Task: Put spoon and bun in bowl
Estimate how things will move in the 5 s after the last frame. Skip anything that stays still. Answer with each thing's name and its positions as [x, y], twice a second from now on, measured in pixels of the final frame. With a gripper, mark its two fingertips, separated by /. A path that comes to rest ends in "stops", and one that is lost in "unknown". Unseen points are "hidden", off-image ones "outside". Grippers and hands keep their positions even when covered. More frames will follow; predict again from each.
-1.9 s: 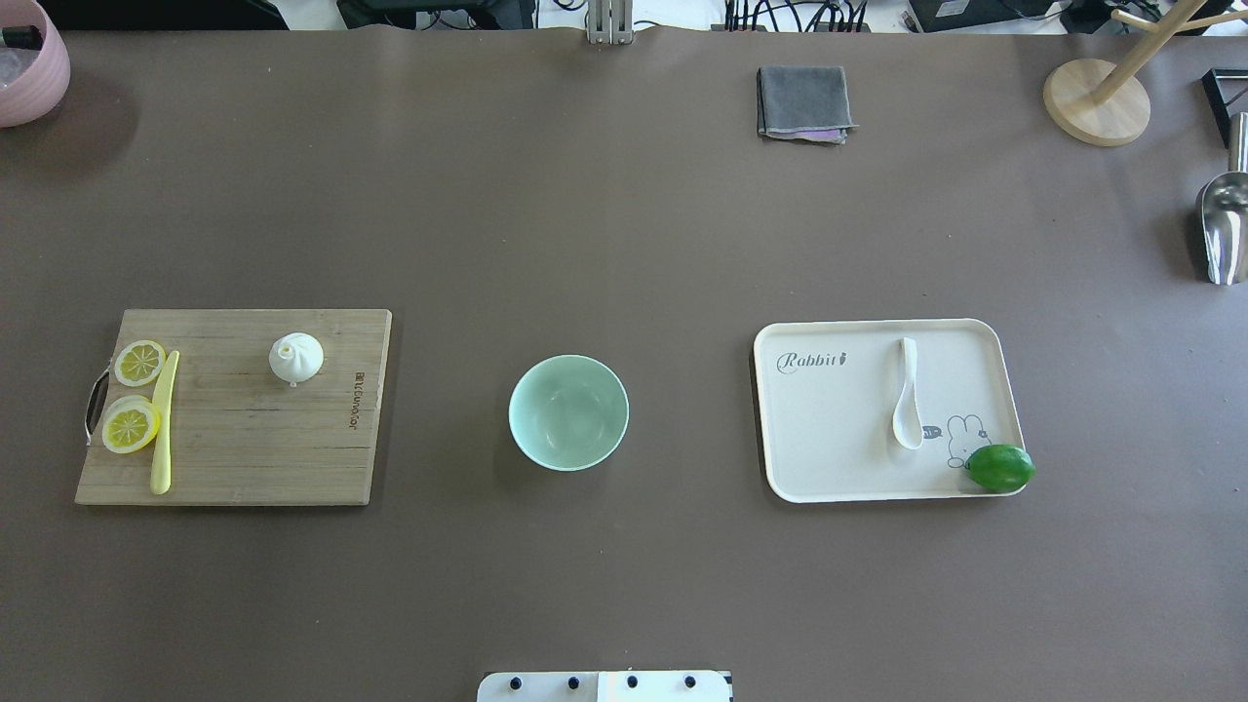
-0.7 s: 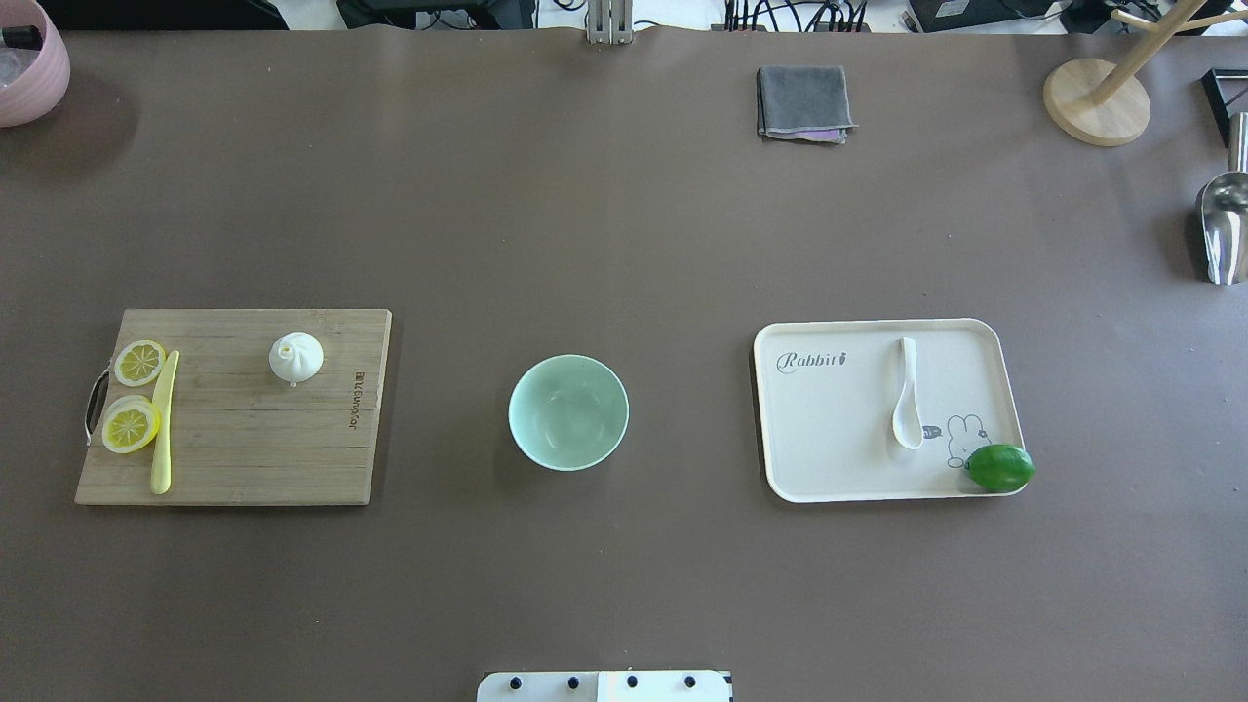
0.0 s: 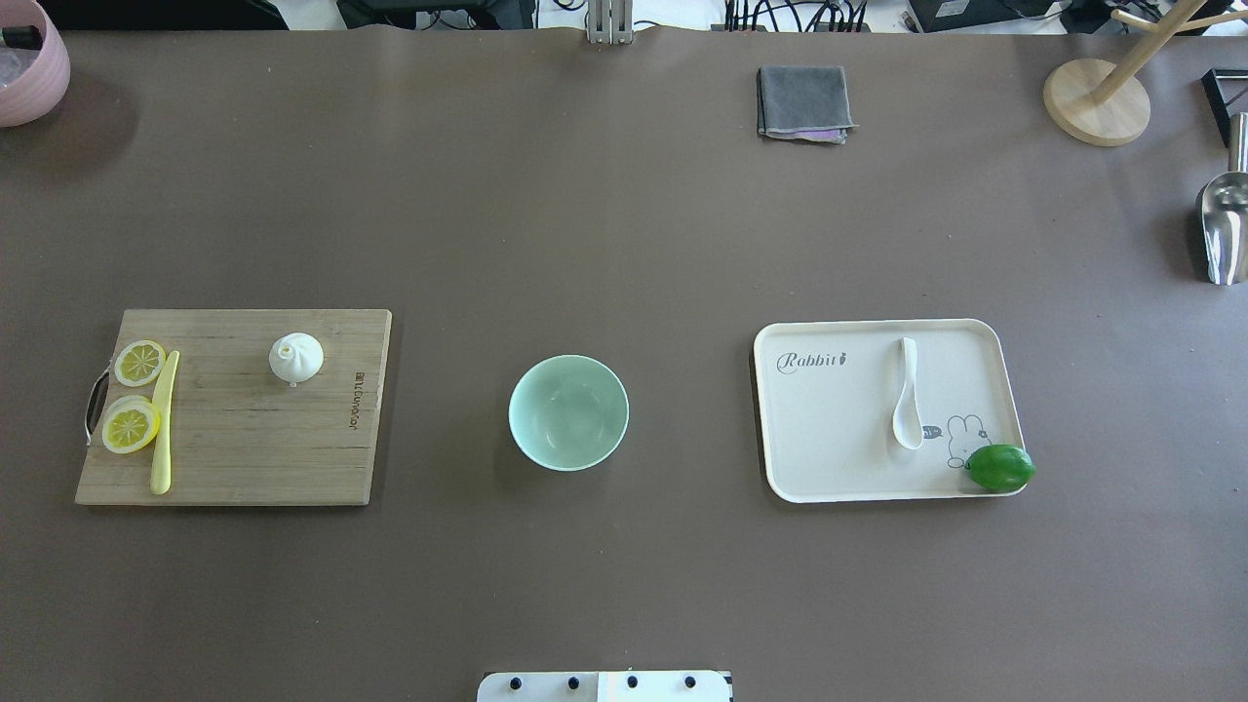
white ceramic spoon: [907, 396] [907, 396] [907, 396] [907, 396] [907, 396] [907, 396] [890, 386] [832, 367] [731, 370] [647, 382] [621, 392]
robot's left gripper: outside outside outside outside outside outside outside outside outside outside/[32, 323] outside/[63, 316]
robot's right gripper: outside [1163, 336]/[1240, 353] [987, 363]/[1062, 375] [906, 393]/[975, 403] [884, 384]/[946, 393] [887, 381]/[931, 389] [886, 375]/[899, 378] [832, 348]/[843, 355] [735, 351]/[745, 361] [659, 354]/[668, 366] [624, 348]/[632, 359]

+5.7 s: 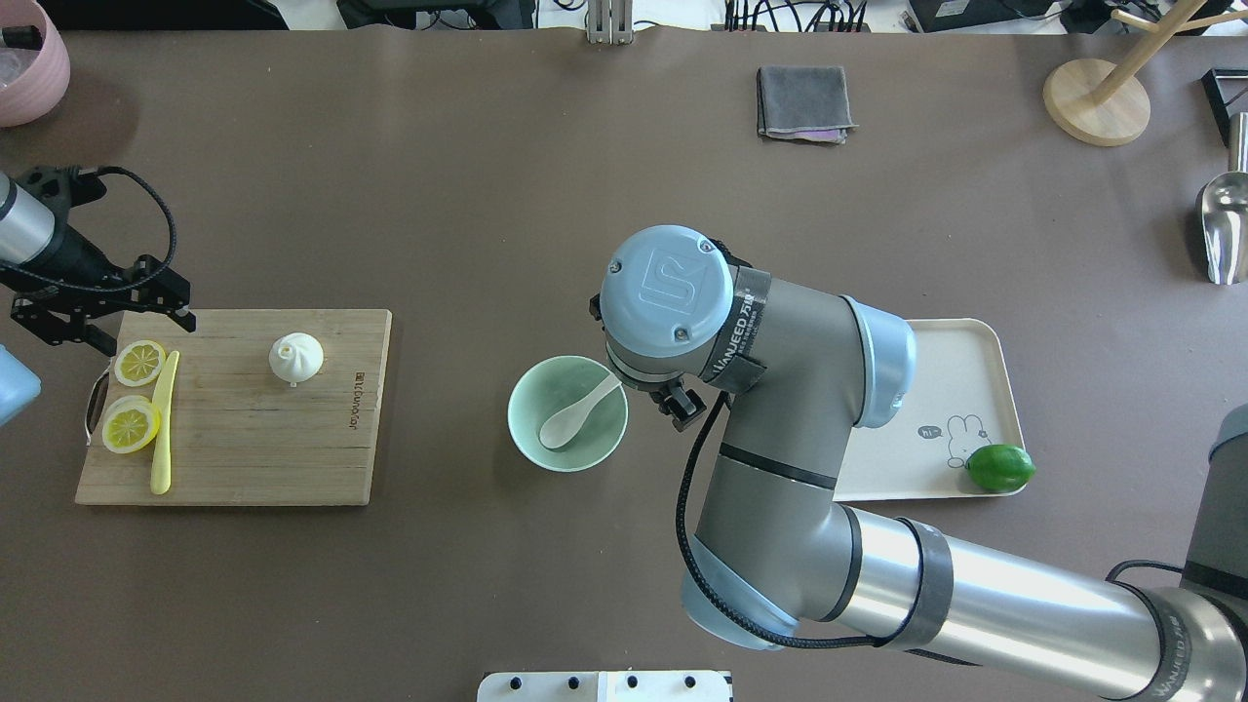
white steamed bun: [296, 357] [296, 357] [297, 357] [302, 357] [396, 353] [493, 388] [542, 425] stops
robot's left gripper: [114, 347]/[189, 327] [213, 357]/[284, 330] [249, 368]/[311, 346] [290, 370]/[309, 363] [387, 355]/[395, 350] [524, 384]/[530, 379] [532, 438]/[563, 409] [438, 432]/[504, 382] [232, 345]/[308, 326] [11, 269]/[90, 283] outside
robot's right gripper: [621, 340]/[665, 399] [679, 330]/[735, 389] [722, 324]/[784, 378] [740, 321]/[802, 373] [754, 312]/[817, 365] [800, 316]/[866, 369] [819, 315]/[886, 367] [845, 309]/[915, 359] [928, 301]/[1009, 332] [1042, 272]/[1128, 284] [1202, 259]/outside

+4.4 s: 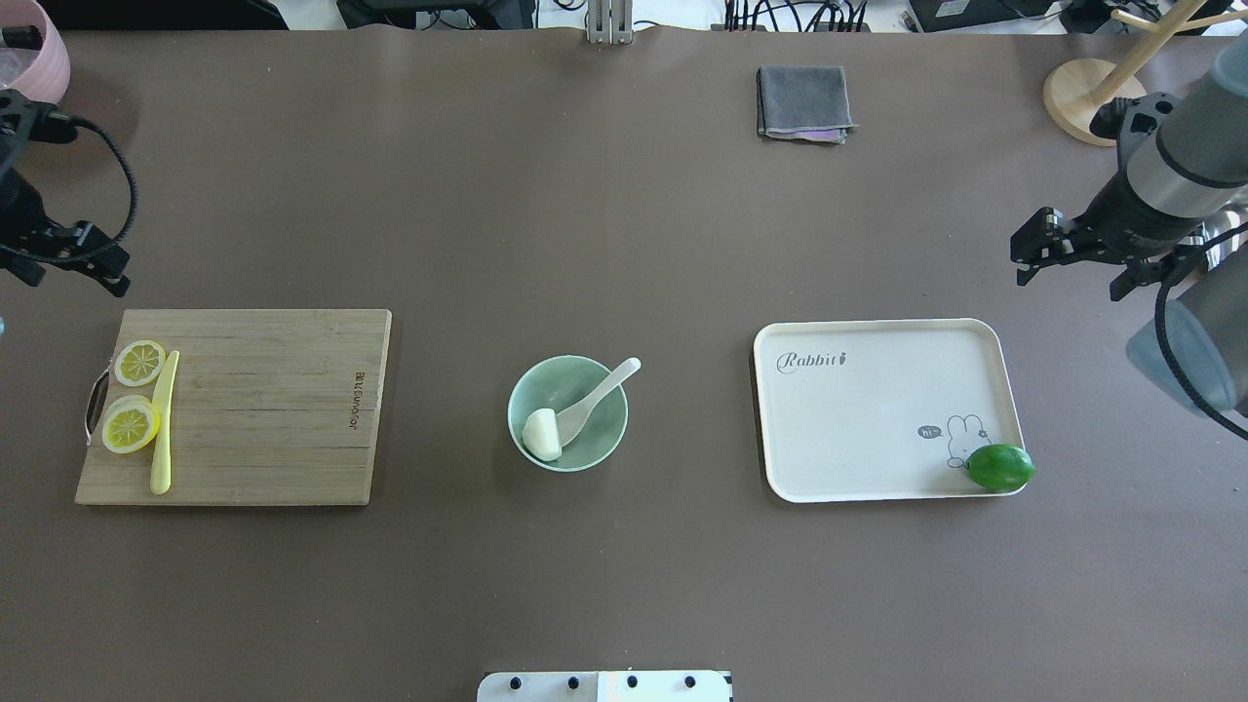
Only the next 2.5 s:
robot's left gripper: [43, 279]/[122, 290] outside outside outside stops
robot's right gripper: [1023, 280]/[1109, 294] [1174, 256]/outside outside outside stops

